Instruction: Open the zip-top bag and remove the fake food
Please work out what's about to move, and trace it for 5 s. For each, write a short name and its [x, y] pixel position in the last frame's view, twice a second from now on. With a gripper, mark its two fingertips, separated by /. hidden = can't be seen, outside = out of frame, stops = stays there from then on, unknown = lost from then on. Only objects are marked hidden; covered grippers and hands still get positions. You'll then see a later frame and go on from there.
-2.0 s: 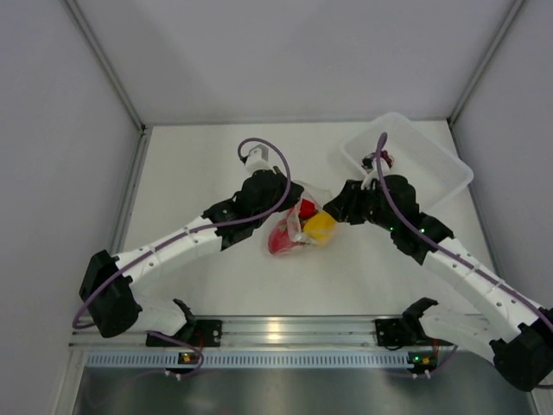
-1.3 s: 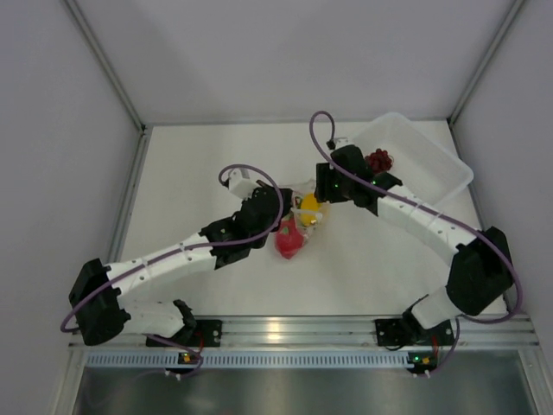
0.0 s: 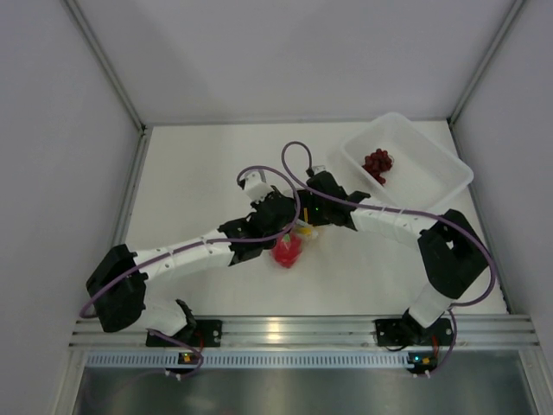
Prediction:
clear zip-top bag: [296, 228] [296, 229] [300, 229] [302, 227] [303, 226] [308, 225] [314, 224] [316, 222] [318, 223] [321, 227] [321, 229]
yellow bell pepper: [307, 221] [307, 221] [313, 219] [318, 215] [319, 211] [321, 206] [329, 196] [357, 180] [408, 159] [414, 148] [406, 154]
pink dragon fruit with green leaves: [288, 246] [288, 246] [289, 245] [290, 244] [291, 244] [296, 243] [304, 242] [305, 242] [303, 244] stops
red bell pepper: hidden hidden hidden hidden hidden hidden [301, 214] [303, 215] [306, 216] [311, 218] [313, 220]
robot's left gripper: [291, 200]/[291, 200] [294, 203]/[294, 203] [298, 199]/[298, 199] [304, 195]/[304, 195] [295, 199]/[295, 199] [302, 202]/[302, 202] [303, 206]/[303, 206] [302, 207]/[302, 207] [305, 208]/[305, 208] [312, 211]/[312, 211] [314, 213]/[314, 213]
robot's right gripper: [296, 222]/[318, 218] [295, 221]/[316, 219] [303, 216]/[325, 214] [308, 212]/[330, 211] [305, 210]/[326, 209] [306, 204]/[328, 203] [312, 189]/[332, 188] [349, 165]/[369, 169] [408, 145]/[427, 158] [407, 144]/[426, 154] [393, 138]/[419, 148]

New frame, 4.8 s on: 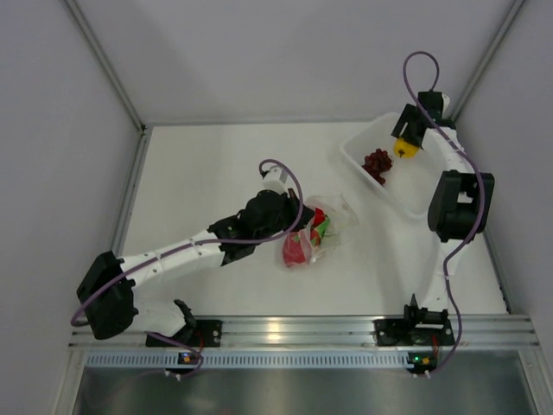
yellow bell pepper: [407, 146] [405, 165] stops
pink dragon fruit with green leaves: [301, 246] [301, 245] [300, 243] [302, 238] [305, 237] [305, 238] [304, 239] [303, 241] [304, 240] [309, 235] [314, 230]
robot's left gripper: [313, 212]/[313, 212] [315, 211]/[315, 211] [311, 198]/[311, 198] [309, 192]/[309, 192] [324, 197]/[324, 197] [336, 203]/[336, 203] [334, 204]/[334, 204] [337, 207]/[337, 207] [326, 205]/[326, 205] [316, 203]/[316, 203] [314, 205]/[314, 205]
robot's right gripper: [397, 137]/[419, 146] [386, 140]/[411, 151] [345, 173]/[359, 177] [334, 196]/[345, 196] [329, 209]/[341, 213] [327, 216]/[338, 223] [321, 216]/[331, 223] [314, 213]/[317, 215] [316, 212]/[320, 215] [322, 209]/[325, 211] [327, 200]/[332, 200]

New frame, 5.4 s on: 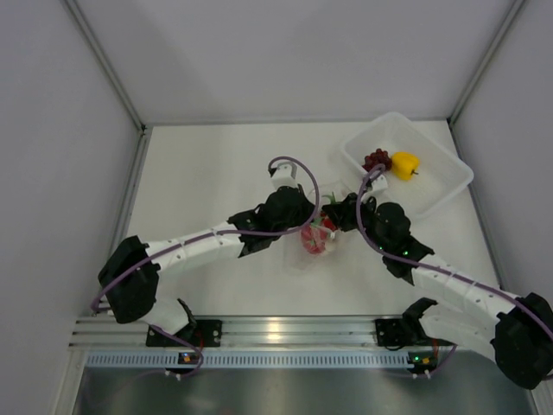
pink dragon fruit with green leaves: [317, 230] [330, 219] [329, 213] [331, 199] [365, 172] [403, 166] [417, 171] [418, 180] [419, 186] stops
red bell pepper: [323, 227] [317, 231] [315, 230] [314, 228] [312, 226] [311, 225] [309, 227] [309, 227] [308, 227] [311, 223] [317, 223]
robot's left gripper: [313, 206]/[313, 206] [305, 215]/[305, 215] [307, 216]/[307, 216] [306, 217]/[306, 217] [304, 214]/[304, 214] [302, 214]/[302, 214] [301, 217]/[301, 217] [300, 217]/[300, 217] [301, 217]/[301, 217] [308, 206]/[308, 206] [322, 202]/[322, 202]
robot's right gripper: [325, 205]/[329, 204] [340, 192]/[345, 191] [328, 191]/[333, 189] [336, 167]/[341, 165] [375, 135]/[381, 135] [430, 144]/[435, 147] [438, 149]/[443, 152] [428, 153]/[446, 165] [411, 145]/[425, 153] [342, 194]/[350, 195] [328, 210]/[335, 210]

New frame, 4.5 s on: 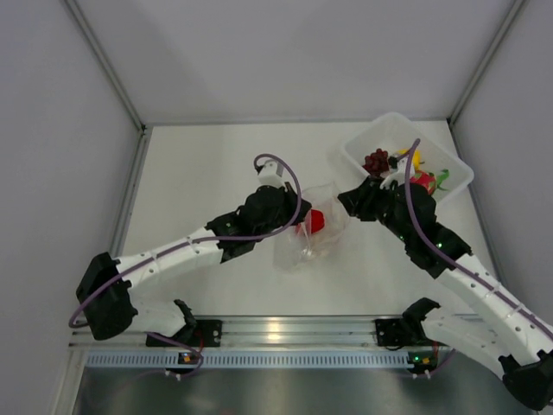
clear zip-top bag: [311, 227] [317, 227] [325, 231] [332, 237] [326, 235] [322, 234] [320, 232] [333, 218] [331, 230] [327, 227] [318, 224]
red bell pepper: [311, 222] [317, 223] [322, 225] [329, 226] [321, 226] hidden hidden [320, 209] [324, 220] [321, 220] [313, 220]
robot's left gripper: [309, 205]/[309, 205] [324, 202]/[324, 202] [333, 204]/[333, 204] [323, 217]/[323, 217] [325, 210]/[325, 210] [322, 220]/[322, 220] [312, 213]/[312, 213] [308, 218]/[308, 218] [306, 230]/[306, 230] stops
robot's right gripper: [340, 195]/[348, 195] [327, 211]/[335, 211] [326, 216]/[339, 218] [341, 218]/[355, 218] [319, 222]/[335, 222] [310, 214]/[323, 220] [312, 218]/[322, 221] [336, 201]/[349, 197] [328, 223]/[342, 222] [315, 214]/[329, 218] [300, 212]/[316, 217]

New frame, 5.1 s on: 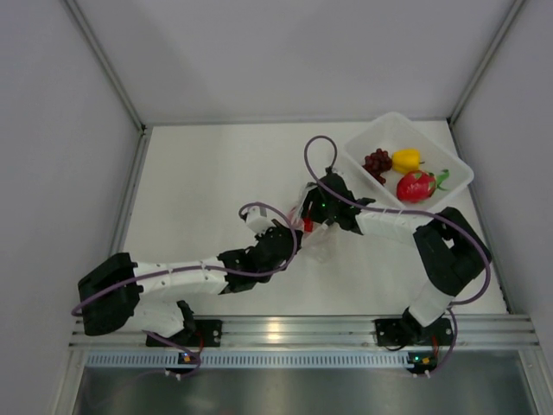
clear zip-top bag: [315, 223] [314, 225] [315, 227] [311, 231] [314, 235] [321, 234] [321, 225] [324, 220] [322, 222] [315, 219] [319, 220]
red bell pepper: [311, 220] [304, 220] [306, 221] [308, 229] [308, 231] [308, 224] [306, 216] [299, 209] [291, 208] [281, 207] [311, 185]
robot's left gripper: [300, 232]/[300, 232] [292, 231]/[292, 231] [289, 232]/[289, 232] [279, 215]/[279, 215] [283, 218]/[283, 218] [295, 221]/[295, 221] [290, 219]/[290, 219] [291, 222]/[291, 222] [285, 225]/[285, 225] [285, 226]/[285, 226] [281, 222]/[281, 222]
robot's right gripper: [297, 212]/[314, 217] [291, 218]/[311, 222] [300, 220]/[321, 222] [296, 231]/[318, 227] [295, 232]/[317, 226] [297, 216]/[320, 211] [291, 207]/[313, 203] [281, 208]/[299, 205] [279, 197]/[284, 199] [269, 197]/[262, 206] [308, 165]/[310, 166]

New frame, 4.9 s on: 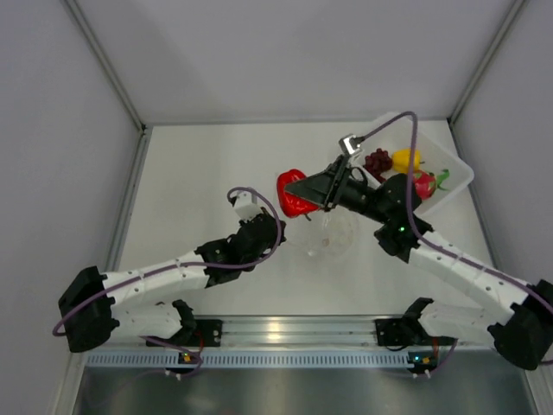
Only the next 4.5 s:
clear zip-top bag: [321, 221] [310, 214] [310, 214] [301, 206] [270, 178] [244, 176] [229, 184] stops
red bell pepper: [297, 194] [380, 143] [405, 138] [400, 142] [395, 143] stops
robot's left gripper: [282, 223]/[282, 223] [278, 221]/[278, 221] [282, 219]/[282, 219] [278, 208]/[278, 208] [249, 175]/[249, 175] [235, 153]/[235, 153] [235, 166]/[264, 165] [198, 186]/[230, 178] [165, 214]/[199, 207] [153, 222]/[187, 212]
robot's right gripper: [285, 186]/[283, 189] [378, 135]/[401, 142] [405, 127]/[427, 136] [390, 127]/[418, 135] [386, 136]/[414, 148] [381, 175]/[407, 182] [399, 195]/[430, 199] [411, 205]/[447, 208] [414, 216]/[450, 218] [399, 216]/[432, 220]

